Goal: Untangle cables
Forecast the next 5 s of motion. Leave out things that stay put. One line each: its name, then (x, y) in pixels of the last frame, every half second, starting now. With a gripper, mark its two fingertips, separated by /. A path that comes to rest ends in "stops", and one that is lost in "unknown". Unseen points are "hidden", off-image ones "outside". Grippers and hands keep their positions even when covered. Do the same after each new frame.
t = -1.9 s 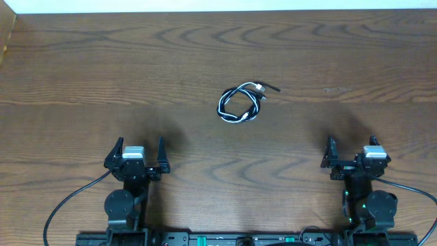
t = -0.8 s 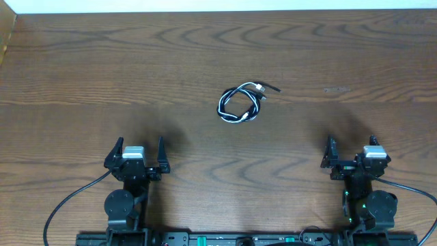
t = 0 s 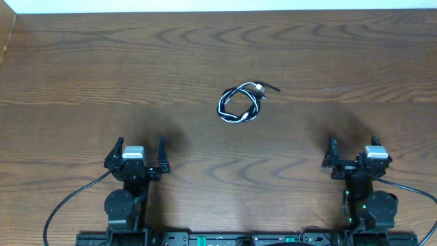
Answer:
black cable: (242, 102) (242, 102) (242, 102) (242, 102) (242, 102) (242, 102) (242, 102) (242, 102) (247, 102) (256, 111) (264, 118)
white cable: (240, 103) (240, 103) (240, 103) (240, 103) (240, 103) (240, 103) (240, 103) (240, 103) (245, 103) (251, 112) (260, 116)
robot's left gripper: (123, 139)/(160, 139) (123, 139)/(160, 139) (129, 136)/(166, 138) (146, 112)/(181, 123) (191, 88)/(223, 103) (208, 85)/(237, 93) (210, 101)/(228, 95) (216, 116)/(227, 110) (224, 117)/(233, 112) (232, 108)/(233, 107) (256, 100)/(257, 100)
robot's right gripper: (332, 135)/(371, 137) (330, 136)/(368, 137) (318, 139)/(355, 134) (318, 126)/(355, 118) (311, 103)/(346, 99) (309, 91)/(343, 89) (316, 93)/(343, 93) (318, 97)/(343, 97) (318, 101)/(342, 101) (315, 99)/(338, 100) (289, 103)/(305, 104)

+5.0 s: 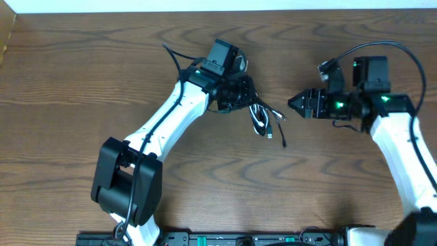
black cable: (264, 118) (243, 122) (243, 122) (243, 122) (243, 122) (242, 122) (243, 117) (256, 101) (249, 93) (249, 94) (254, 87)
white cable: (260, 116) (238, 120) (238, 120) (238, 120) (238, 120) (237, 120) (241, 115) (255, 100) (247, 92) (247, 93) (253, 84)
robot's left gripper: (256, 100)/(257, 100) (238, 110)/(251, 108) (223, 124)/(236, 121) (233, 99)/(248, 98) (236, 109)/(254, 106) (243, 115)/(259, 107) (250, 113)/(251, 112) (263, 95)/(264, 94) (253, 86)/(254, 85) (254, 84)/(255, 83) (251, 79)/(252, 78)
robot's right gripper: (289, 103)/(305, 104) (276, 108)/(291, 109) (278, 108)/(293, 108) (279, 108)/(295, 108) (280, 107)/(296, 108) (280, 107)/(297, 108) (281, 107)/(298, 108) (271, 98)/(286, 98) (262, 96)/(273, 94) (249, 96)/(261, 92) (267, 88)/(267, 88)

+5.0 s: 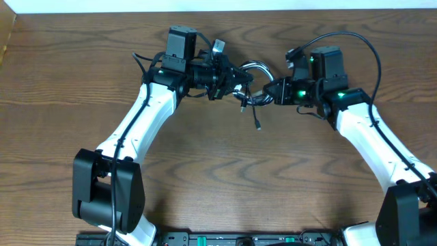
black cable: (254, 87) (251, 90) (240, 92) (236, 88) (238, 90) (241, 94) (244, 99) (247, 103) (252, 115) (258, 126) (253, 119)
white cable: (253, 84) (251, 86) (242, 91) (239, 87) (242, 89) (244, 93) (245, 97) (247, 101) (249, 111) (252, 121) (247, 115)
robot's left gripper: (251, 79)/(252, 78) (246, 93)/(247, 93) (242, 85)/(243, 84) (247, 73)/(247, 72) (251, 76)/(251, 75) (255, 79)/(256, 78) (247, 93)/(248, 93) (249, 95)/(250, 94) (235, 101)/(251, 95) (220, 88)/(238, 86) (235, 87)/(248, 90)
robot's right gripper: (267, 88)/(267, 88) (262, 84)/(262, 84) (244, 96)/(244, 96) (237, 97)/(237, 97) (233, 92)/(238, 92) (260, 76)/(271, 79) (280, 88)/(295, 92) (249, 108)/(258, 104) (260, 100)/(260, 100) (261, 126)/(261, 126) (254, 116)/(254, 116)

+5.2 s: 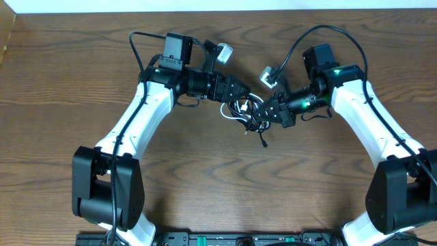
black cable: (250, 115) (250, 115) (249, 119) (248, 124) (252, 132) (259, 128) (266, 125) (271, 123) (271, 118) (269, 102) (247, 104)
white cable: (244, 111) (245, 110) (246, 114) (247, 119) (251, 128) (258, 125) (265, 124) (270, 122) (280, 117) (279, 111) (249, 116)
robot's left gripper: (238, 86)/(249, 90) (217, 83)/(231, 83) (233, 96)/(241, 96) (239, 101)/(244, 102) (246, 117)/(253, 118) (248, 115)/(254, 115) (253, 125)/(260, 126) (259, 125)/(260, 126) (231, 118)/(232, 118) (231, 79)/(232, 79) (232, 54)/(234, 54)
robot's right gripper: (253, 116)/(253, 116) (253, 117)/(253, 117) (253, 117)/(253, 117) (253, 117)/(253, 117) (253, 107)/(253, 107) (257, 97)/(257, 97) (256, 90)/(256, 90) (264, 87)/(264, 87) (299, 89)/(299, 89) (311, 92)/(312, 92) (284, 89)/(308, 93)

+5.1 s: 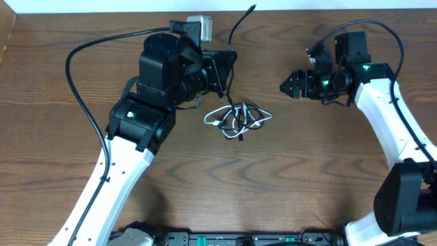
black cable: (240, 106) (243, 103) (246, 94) (249, 90) (251, 96) (255, 104) (259, 112) (264, 118) stops
white cable: (238, 118) (244, 116) (255, 100) (265, 85) (269, 88) (274, 97) (278, 106) (282, 112) stops
robot's left gripper: (233, 54)/(234, 54) (228, 48)/(229, 48) (221, 56)/(222, 56) (168, 88)/(169, 87) (167, 100)/(168, 100) (168, 100)/(169, 100) (185, 98)/(193, 98) (209, 83)/(223, 86) (247, 90)/(261, 93) (262, 109)/(274, 109) (264, 105)/(276, 103)
robot's right gripper: (281, 88)/(301, 90) (251, 104)/(260, 106) (256, 95)/(256, 95) (294, 58)/(294, 58) (298, 39)/(298, 39) (327, 66)/(327, 66) (299, 73)/(299, 73) (326, 86)/(346, 102) (333, 86)/(354, 102) stops

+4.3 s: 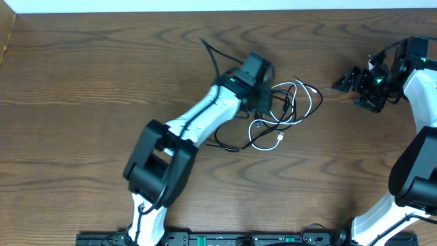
black cable: (264, 118) (266, 118) (267, 119) (263, 122) (255, 126) (247, 123) (241, 122) (239, 122) stops
white cable: (282, 112) (283, 113) (284, 113) (280, 117) (271, 111) (255, 96) (241, 96) (233, 88) (221, 72) (220, 67) (218, 71)
robot's left gripper: (257, 103)/(271, 104) (262, 106)/(274, 104) (265, 106)/(273, 104) (257, 112)/(258, 113) (261, 86)/(262, 86) (239, 66)/(241, 66) (232, 54)/(234, 54) (221, 35)/(223, 35) (204, 23)/(206, 23) (204, 22)/(206, 22) (201, 25)/(202, 25)
robot's right gripper: (334, 86)/(354, 101) (334, 86)/(354, 101) (334, 87)/(355, 101) (333, 86)/(355, 102) (303, 79)/(314, 83) (281, 74)/(293, 76) (253, 80)/(270, 80) (248, 78)/(266, 77) (237, 79)/(252, 75) (235, 76)/(237, 62) (216, 75)/(215, 66)

